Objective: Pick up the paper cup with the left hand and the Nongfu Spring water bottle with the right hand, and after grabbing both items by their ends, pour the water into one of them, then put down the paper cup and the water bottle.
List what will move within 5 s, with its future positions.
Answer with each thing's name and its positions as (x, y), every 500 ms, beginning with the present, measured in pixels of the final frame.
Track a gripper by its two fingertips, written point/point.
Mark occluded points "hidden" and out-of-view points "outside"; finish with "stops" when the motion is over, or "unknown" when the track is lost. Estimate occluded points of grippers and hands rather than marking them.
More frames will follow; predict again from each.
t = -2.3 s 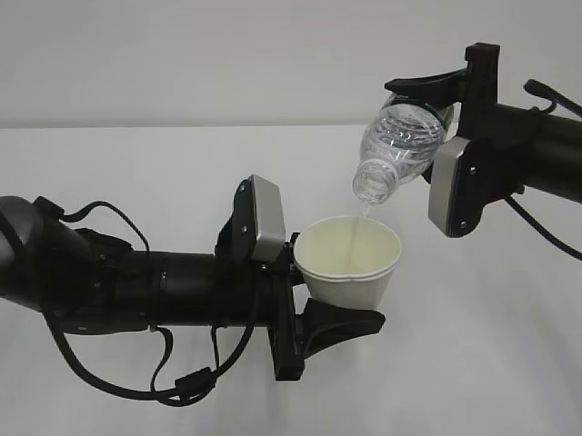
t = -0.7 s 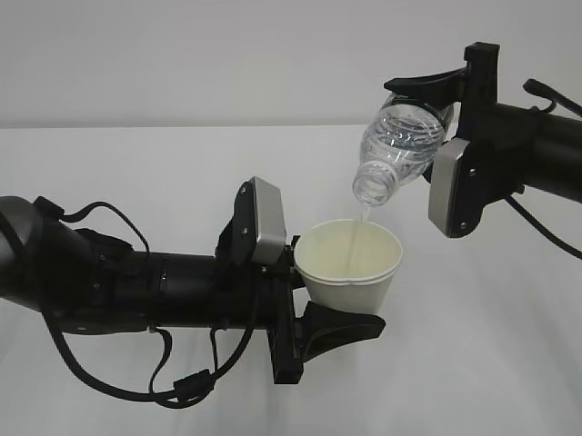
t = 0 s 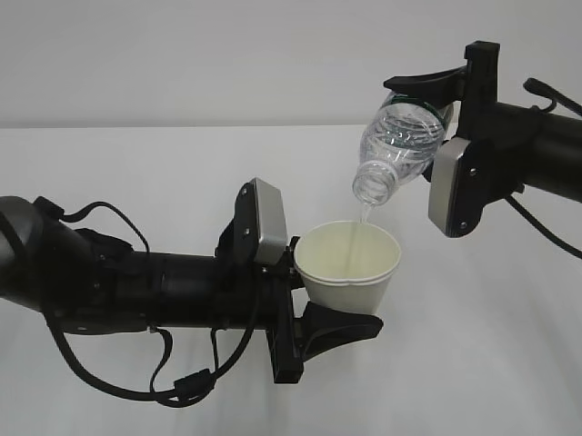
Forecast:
robot's left gripper: (364, 264)/(379, 303) (364, 262)/(379, 300) (363, 262)/(379, 300) (363, 262)/(379, 300) (363, 262)/(378, 300) (364, 266)/(379, 304) (365, 265)/(380, 304) (366, 270)/(380, 310) (366, 270)/(380, 310) (370, 274)/(383, 315) (372, 274)/(385, 316)

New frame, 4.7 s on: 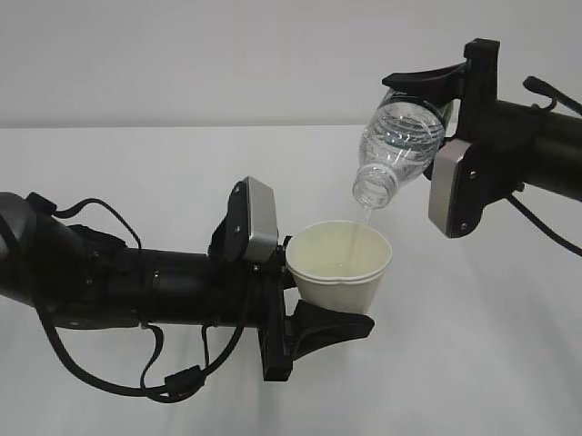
white paper cup: (337, 273) (341, 276) (353, 279) (351, 272) (351, 274) (352, 277) stops
robot's left gripper: (370, 274)/(383, 316) (372, 275)/(385, 316) (380, 275)/(396, 314) (379, 272)/(396, 312) (380, 274)/(396, 313) (381, 278)/(397, 318) stops

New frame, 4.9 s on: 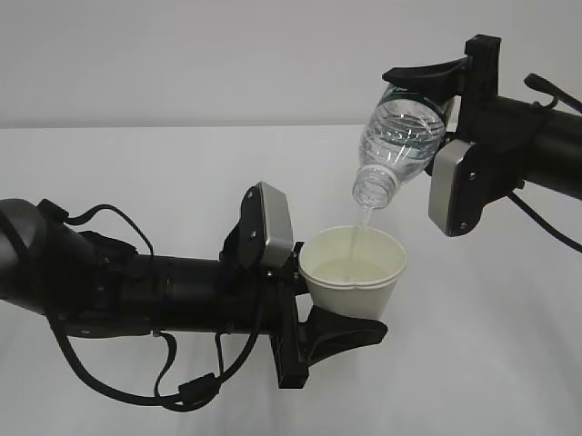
clear plastic water bottle: (404, 136) (404, 136) (404, 135) (404, 134) (403, 134) (402, 133) (402, 132) (403, 130) (403, 128) (403, 126) (404, 123)
robot's left gripper: (381, 279)/(397, 320) (382, 281)/(397, 322) (382, 282)/(397, 323) (382, 283)/(397, 324) (383, 285)/(397, 327) (383, 285)/(397, 327) (383, 284)/(397, 326) (382, 280)/(397, 321) (382, 280)/(397, 321) (381, 277)/(396, 317) (378, 270)/(395, 308)
robot's right gripper: (389, 119)/(391, 77) (389, 119)/(390, 77) (389, 118)/(390, 77) (389, 118)/(390, 77) (389, 118)/(390, 76) (390, 116)/(390, 77) (389, 114)/(390, 76) (390, 110)/(392, 71) stops

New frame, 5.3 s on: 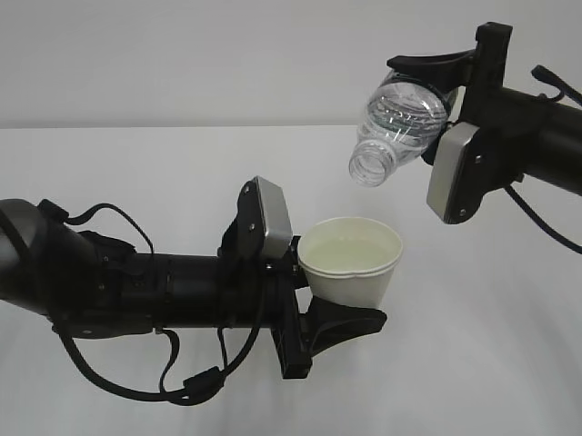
white paper cup: (350, 269) (349, 267) (348, 265) (346, 254) (345, 255) (345, 255) (341, 247) (335, 233) (310, 209) (262, 179) (212, 156)
clear plastic water bottle: (406, 120) (414, 99) (423, 78) (437, 60) (463, 53) (486, 62) (500, 70) (509, 75) (517, 79) stops
robot's left gripper: (378, 270)/(395, 308) (378, 270)/(395, 308) (376, 265)/(394, 301) (372, 256)/(392, 290) (371, 256)/(391, 290) (370, 257)/(390, 291) (370, 256)/(390, 289) (360, 236)/(382, 265) (336, 212)/(360, 237) (282, 184)/(306, 202) (228, 162)/(252, 174)
robot's right gripper: (389, 106)/(394, 65) (390, 99)/(402, 56) (399, 86)/(418, 43) (408, 76)/(433, 35) (429, 69)/(461, 34) (447, 88)/(483, 60) (457, 92)/(495, 68) (463, 104)/(501, 85) (472, 110)/(511, 95) stops

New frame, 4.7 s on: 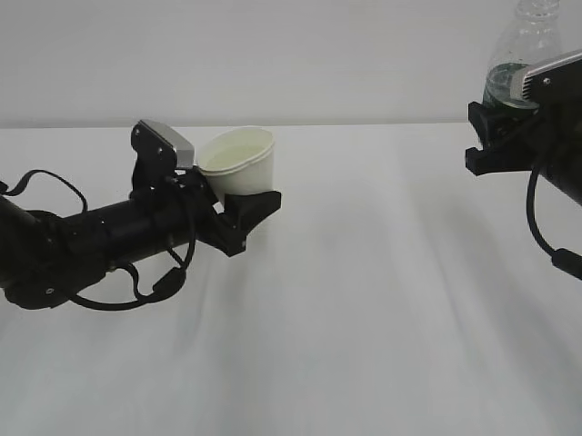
white paper cup: (239, 167) (190, 148) (146, 131) (119, 131) (107, 159) (104, 182) (103, 185) (105, 192) (105, 196) stops
robot's left gripper: (258, 173)/(281, 188) (210, 156)/(234, 168) (162, 141)/(189, 148) (128, 139)/(156, 144) (118, 175)/(146, 179) (112, 191)/(140, 195) (110, 192)/(139, 195) (111, 203)/(139, 206) (111, 202)/(143, 206) (105, 190)/(143, 194) (89, 207)/(130, 211)
robot's right gripper: (474, 112)/(513, 98) (474, 113)/(513, 98) (474, 113)/(513, 99) (474, 113)/(513, 99) (474, 120)/(512, 105) (474, 123)/(512, 109) (473, 125)/(511, 111) (473, 129)/(510, 115) stops

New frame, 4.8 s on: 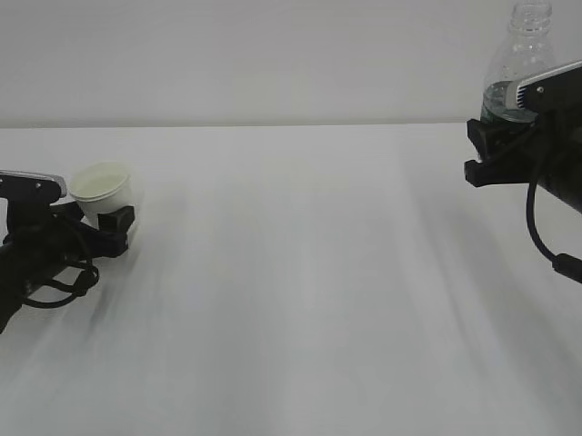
clear plastic water bottle: (517, 92) (518, 92) (521, 90) (527, 89) (537, 88) (544, 92) (534, 115) (516, 137) (498, 144) (482, 152) (468, 159)
robot's left gripper: (93, 204)/(133, 208) (77, 212)/(120, 217) (60, 197)/(105, 202) (34, 144)/(84, 150) (24, 123)/(76, 131) (25, 123)/(77, 131) (25, 123)/(77, 131) (28, 125)/(80, 134) stops
robot's right gripper: (473, 130)/(510, 116) (473, 129)/(510, 116) (474, 129)/(511, 116) (477, 127)/(515, 117) (484, 126)/(522, 118) (495, 124)/(535, 120) (484, 151)/(522, 147) (472, 174)/(507, 170) (461, 177)/(494, 174) (451, 187)/(482, 183) (441, 191)/(470, 188)

